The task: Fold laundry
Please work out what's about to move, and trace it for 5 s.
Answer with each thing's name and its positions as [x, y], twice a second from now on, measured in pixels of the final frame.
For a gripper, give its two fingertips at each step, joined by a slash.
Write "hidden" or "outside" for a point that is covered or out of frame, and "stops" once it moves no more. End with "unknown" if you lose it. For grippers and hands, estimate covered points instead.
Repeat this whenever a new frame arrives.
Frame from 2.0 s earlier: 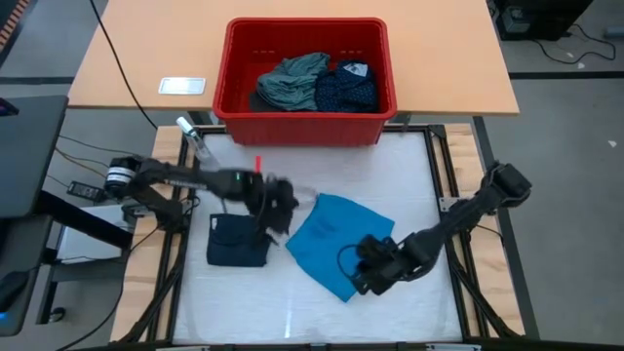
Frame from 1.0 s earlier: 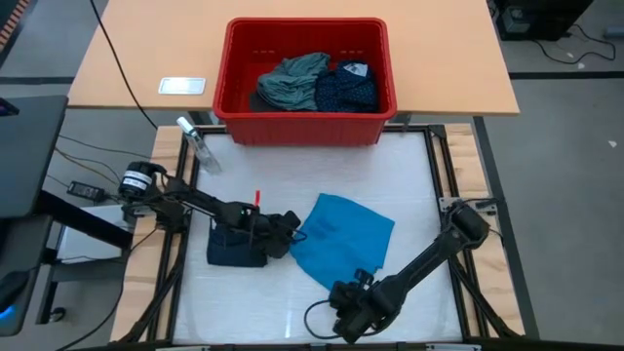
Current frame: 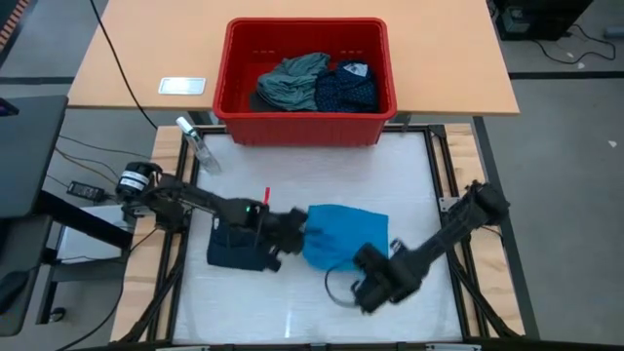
bright blue shorts: [345, 239] [356, 211] [369, 203] [374, 206] [365, 220] [358, 231] [358, 234] [358, 235] [358, 235] [358, 236] [359, 242]
robot's left gripper: [304, 245]/[303, 246] [321, 187]/[321, 187] [344, 163]/[345, 166] [353, 154]/[356, 163] [343, 162]/[344, 169] [318, 193]/[318, 200] [299, 212]/[300, 219] [301, 208]/[302, 215] [301, 216]/[303, 222] [300, 219]/[303, 223] [293, 231]/[300, 235]
robot's right gripper: [372, 266]/[373, 266] [396, 220]/[396, 220] [400, 215]/[400, 215] [386, 203]/[392, 202] [372, 224]/[376, 224] [344, 256]/[346, 256] [323, 245]/[324, 244] [346, 238]/[346, 238] [345, 235]/[345, 235] [343, 228]/[343, 228] [345, 231]/[348, 227]

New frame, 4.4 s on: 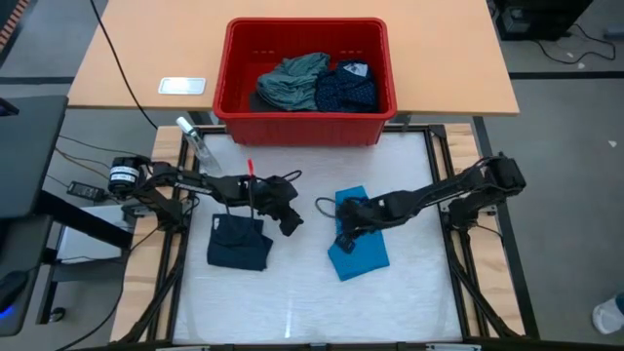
bright blue shorts: [358, 235] [359, 241] [359, 246] [360, 250] [360, 250] [359, 248] [357, 244] [353, 208] [348, 178] [341, 223] [336, 240]
robot's left gripper: [300, 218]/[303, 222] [296, 230]/[302, 233] [287, 235]/[297, 240] [310, 213]/[317, 218] [337, 208]/[344, 213] [340, 212]/[346, 217] [351, 205]/[351, 206] [354, 193]/[354, 194] [354, 162]/[354, 165] [336, 234]/[336, 236] [325, 246]/[326, 248]
robot's right gripper: [341, 229]/[341, 228] [345, 232]/[347, 229] [350, 228]/[355, 223] [358, 215]/[364, 211] [365, 211]/[378, 202] [359, 219]/[364, 216] [358, 212]/[359, 212] [360, 196]/[361, 196] [363, 167]/[363, 166] [354, 233]/[355, 232] [344, 250]/[345, 250]

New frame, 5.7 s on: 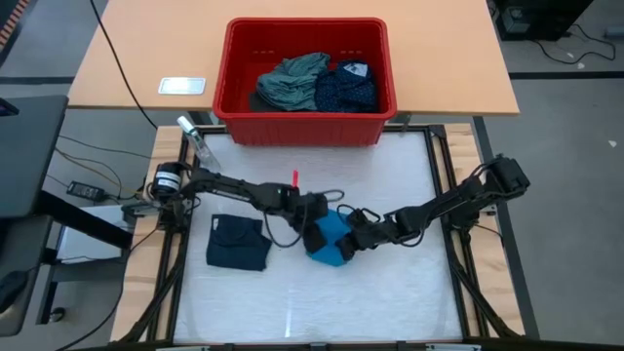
bright blue shorts: [332, 237] [338, 219] [343, 203] [350, 211] [353, 217] [358, 235] [364, 244] [366, 249] [349, 250] [335, 254] [330, 256]
robot's left gripper: [317, 233]/[318, 234] [326, 213]/[328, 215] [339, 188]/[340, 189] [343, 197]/[344, 198] [351, 200]/[352, 201] [345, 220]/[346, 221] [351, 223]/[352, 228] [342, 215]/[343, 220] [307, 197]/[309, 203] [292, 206]/[295, 212] [304, 225]/[305, 232]
robot's right gripper: [337, 244]/[338, 244] [344, 229]/[347, 228] [360, 218]/[368, 216] [372, 206]/[380, 204] [372, 203]/[379, 200] [364, 208]/[372, 205] [352, 237]/[359, 236] [358, 239]/[363, 240] [359, 243]/[364, 242] [344, 238]/[349, 236] [328, 245]/[341, 236]

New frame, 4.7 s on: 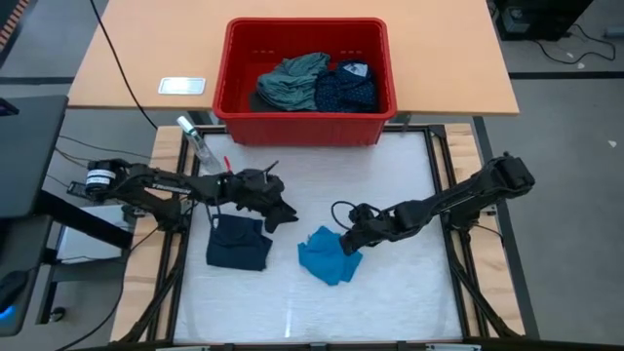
bright blue shorts: [330, 256] [330, 256] [328, 241] [328, 220] [330, 222] [331, 230] [331, 238] [332, 247] [332, 256] [332, 264] [332, 264]
robot's left gripper: [297, 214]/[298, 221] [308, 226]/[310, 233] [309, 223]/[311, 229] [317, 212]/[319, 219] [327, 204]/[329, 215] [331, 221]/[331, 224] [321, 252]/[321, 256] [312, 255]/[314, 267] [318, 273]/[316, 287] [315, 283]/[311, 295] [317, 287]/[312, 298]
robot's right gripper: [343, 240]/[351, 235] [329, 245]/[339, 237] [333, 223]/[334, 222] [340, 210]/[340, 209] [339, 211]/[340, 209] [352, 209]/[355, 205] [358, 258]/[362, 247] [341, 259]/[342, 250] [351, 276]/[349, 269] [356, 297]/[352, 281] [364, 294]/[355, 276]

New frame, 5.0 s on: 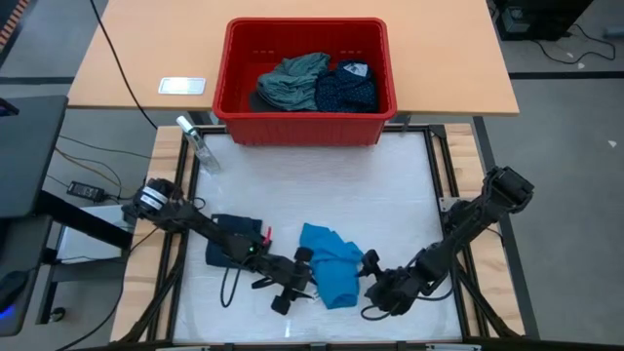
bright blue shorts: [332, 264] [332, 264] [335, 263] [335, 240] [335, 212] [333, 210] [331, 215] [329, 219] [320, 210] [311, 201] [339, 229]
robot's left gripper: [317, 287]/[312, 298] [331, 286]/[322, 302] [334, 289]/[330, 295] [337, 282]/[336, 285] [344, 219]/[343, 222] [333, 267]/[332, 270] [333, 254]/[333, 256] [330, 229]/[331, 231] [318, 213]/[320, 214] [316, 211]/[318, 212] [335, 246]/[337, 247]
robot's right gripper: [364, 294]/[355, 276] [354, 300]/[345, 283] [349, 292]/[349, 290] [358, 273]/[358, 270] [357, 205]/[358, 203] [358, 261]/[358, 260] [350, 245]/[350, 244] [348, 232]/[348, 231] [335, 213]/[335, 212] [329, 208]/[330, 208] [356, 238]/[356, 237]

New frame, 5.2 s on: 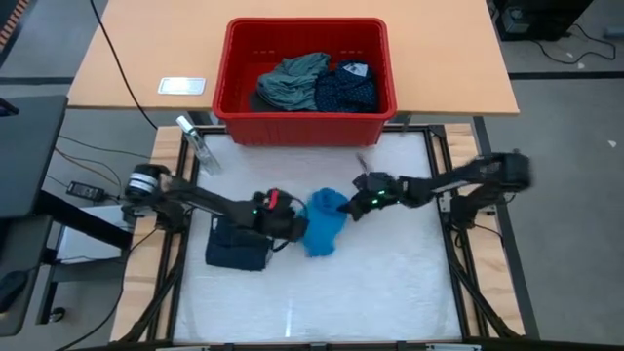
bright blue shorts: [324, 221] [329, 227] [336, 232] [340, 208] [339, 211] [339, 198] [340, 182] [340, 206] [341, 210] [339, 186] [335, 172]
robot's left gripper: [291, 203]/[294, 206] [305, 208]/[309, 211] [318, 204]/[322, 216] [329, 198]/[328, 225] [329, 188]/[328, 216] [337, 185]/[337, 203] [341, 158]/[341, 160] [332, 222]/[332, 224] [339, 208]/[339, 210] [331, 168]/[332, 170] [328, 155]/[330, 157]
robot's right gripper: [337, 211]/[338, 211] [329, 210]/[329, 210] [354, 224]/[354, 222] [352, 206]/[352, 204] [350, 208]/[350, 206] [348, 205]/[348, 203] [352, 172]/[353, 170] [355, 226]/[355, 225] [351, 227]/[352, 226] [360, 192]/[367, 189] [348, 170]/[356, 164]

